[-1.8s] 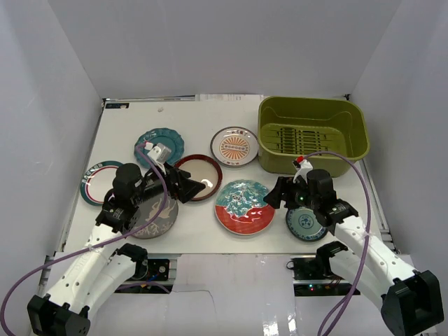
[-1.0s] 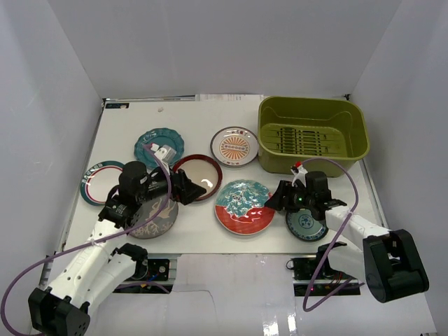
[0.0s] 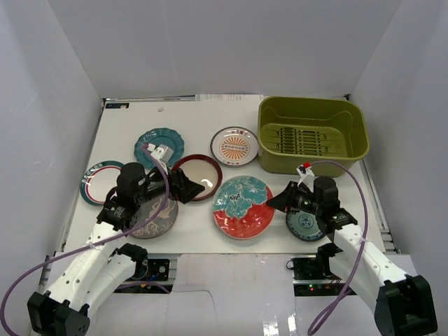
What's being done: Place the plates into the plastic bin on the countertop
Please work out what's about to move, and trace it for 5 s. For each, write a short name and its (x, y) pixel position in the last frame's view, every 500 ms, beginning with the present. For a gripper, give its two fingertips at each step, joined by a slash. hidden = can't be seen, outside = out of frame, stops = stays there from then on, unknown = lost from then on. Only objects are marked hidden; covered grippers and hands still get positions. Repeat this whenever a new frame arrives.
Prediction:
red and teal floral plate: (244, 207) (267, 138) (297, 130) (302, 138) (300, 140) stops
gray deer plate: (150, 213) (150, 213) (150, 213) (150, 213) (150, 213) (150, 213) (150, 213) (153, 215) (172, 198) (259, 132) (305, 124)
robot's left gripper: (189, 179)/(204, 187) (177, 175)/(195, 180) (179, 179)/(198, 183) (181, 180)/(200, 185) (182, 181)/(200, 185) (170, 170)/(191, 173) (153, 159)/(175, 159) (153, 161)/(175, 162) (151, 161)/(173, 161) (144, 161)/(166, 158) (169, 173)/(187, 169)
robot's right gripper: (267, 201)/(267, 201) (285, 138)/(285, 139) (324, 124)/(325, 125) (319, 136)/(325, 140) (317, 127)/(337, 137) (225, 181)/(235, 180) (176, 205)/(185, 207) (171, 209)/(172, 209) (192, 209)/(192, 209) (276, 126)/(276, 126) (329, 133)/(329, 134)

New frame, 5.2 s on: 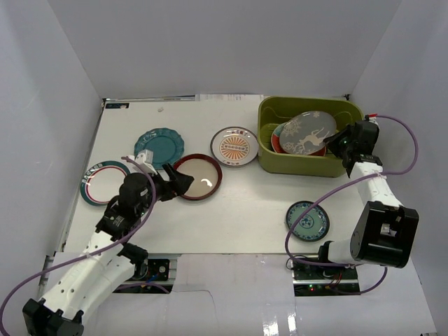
gray deer plate: (308, 133) (309, 136) (311, 143) (307, 144) stops
cream plate with dark red rim: (197, 177) (197, 177) (197, 177) (197, 177) (198, 178) (207, 189) (223, 185) (236, 155) (302, 113) (305, 134) (307, 140)
robot's left gripper: (175, 182)/(192, 177) (173, 202)/(190, 191) (172, 201)/(188, 188) (176, 193)/(187, 184) (179, 183)/(179, 183) (179, 196)/(179, 196) (195, 194)/(195, 194) (187, 177)/(200, 173) (170, 176)/(185, 165) (158, 183)/(168, 167) (157, 175)/(165, 159)
robot's right gripper: (326, 139)/(326, 139) (324, 137)/(329, 142) (322, 135)/(339, 149) (317, 131)/(334, 141) (286, 149)/(303, 154) (255, 181)/(269, 180) (241, 190)/(251, 189) (247, 169)/(249, 169) (325, 120)/(327, 122) (324, 138)/(326, 140) (320, 134)/(332, 148)

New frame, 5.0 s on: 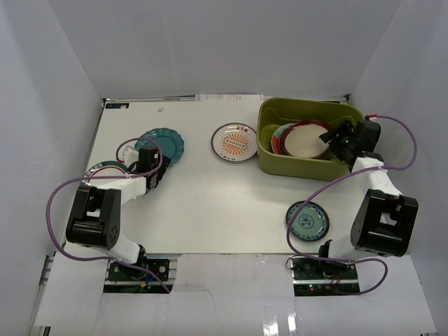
teal scalloped plate: (159, 148) (159, 147) (162, 144) (170, 152) (174, 159) (190, 166) (214, 156) (240, 140) (288, 120) (313, 131) (312, 142)
robot's left gripper: (157, 176)/(166, 160) (157, 169)/(163, 155) (160, 165)/(161, 161) (163, 168)/(164, 166) (163, 174)/(163, 173) (170, 173)/(170, 173) (183, 178)/(183, 178) (188, 178)/(188, 171) (188, 169)/(191, 162) (203, 177)/(211, 167) (208, 162)/(217, 153)
robot's right gripper: (321, 136)/(330, 146) (320, 129)/(333, 142) (307, 139)/(319, 149) (266, 159)/(278, 161) (229, 175)/(241, 174) (215, 180)/(228, 181) (220, 174)/(234, 176) (230, 165)/(231, 165) (307, 118)/(308, 120) (327, 138)/(328, 140) (322, 136)/(334, 150)

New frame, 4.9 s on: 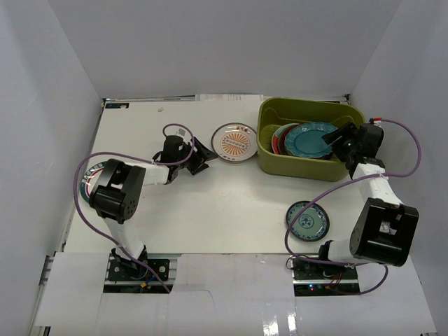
orange sunburst plate: (235, 142) (235, 142) (231, 144) (224, 132) (274, 125) (306, 129) (310, 138) (308, 143) (309, 146) stops
small blue patterned plate: (307, 221) (307, 221) (307, 221) (307, 221) (307, 221) (307, 221) (307, 221) (307, 221) (307, 221) (307, 221) (298, 217)
robot's left gripper: (207, 165)/(217, 155) (213, 152)/(219, 145) (216, 147)/(216, 147) (202, 142)/(202, 142) (244, 118)/(244, 118) (285, 126)/(285, 126) (288, 134)/(292, 133) (286, 126)/(305, 126) (237, 136)/(254, 143) (199, 184)/(216, 194) (196, 186)/(212, 197)
robot's right gripper: (324, 136)/(332, 147) (324, 138)/(338, 151) (321, 139)/(337, 152) (305, 137)/(309, 138) (311, 129)/(311, 129) (317, 135)/(317, 135) (320, 147)/(322, 147) (299, 186)/(307, 188) (301, 195)/(319, 208) (323, 204)/(339, 223) (308, 203)/(321, 219)

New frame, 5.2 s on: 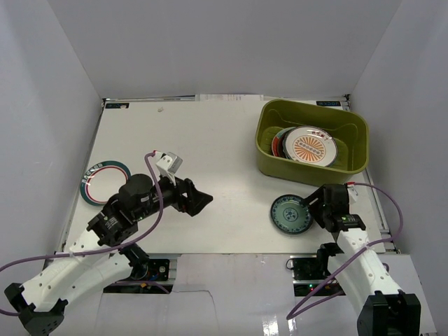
small blue patterned plate: (292, 214) (276, 207) (260, 202) (285, 124) (308, 145) (313, 144) stops
white plate with green and red rim: (106, 183) (106, 183) (106, 183) (106, 183) (106, 183) (106, 183) (106, 183) (110, 169) (140, 163) (180, 152) (212, 157)
robot's left gripper: (195, 185)/(212, 196) (186, 180)/(205, 185) (171, 172)/(191, 171) (166, 177)/(183, 167) (148, 193)/(161, 177) (126, 208)/(133, 187) (119, 209)/(120, 189) (116, 193)/(116, 190) (131, 184)/(131, 184) (169, 168)/(169, 168) (190, 169)/(190, 169)
robot's right gripper: (303, 201)/(313, 215) (293, 211)/(293, 212) (281, 205)/(281, 205) (304, 127)/(304, 127) (329, 150)/(329, 151) (319, 137)/(337, 148) (293, 137)/(311, 139) (276, 151)/(292, 150) (267, 155)/(282, 153) (231, 163)/(245, 159) (226, 147)/(231, 146)

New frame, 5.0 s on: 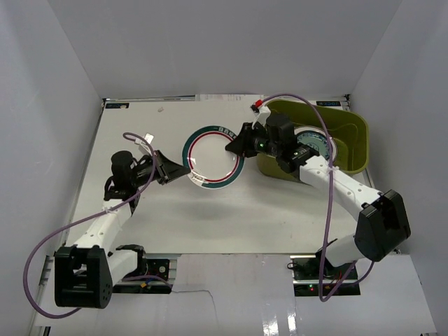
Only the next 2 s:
white plate with green and red rim: (214, 158) (280, 126) (310, 138) (312, 145) (313, 146)
robot's left gripper: (190, 170)/(191, 170) (203, 179)/(211, 182) (205, 185)/(214, 191) (201, 181)/(212, 186) (198, 177)/(211, 182)
robot's right gripper: (227, 147)/(229, 146) (292, 120)/(293, 120) (329, 137)/(329, 138) (322, 138)/(336, 152) (338, 128)/(355, 142)

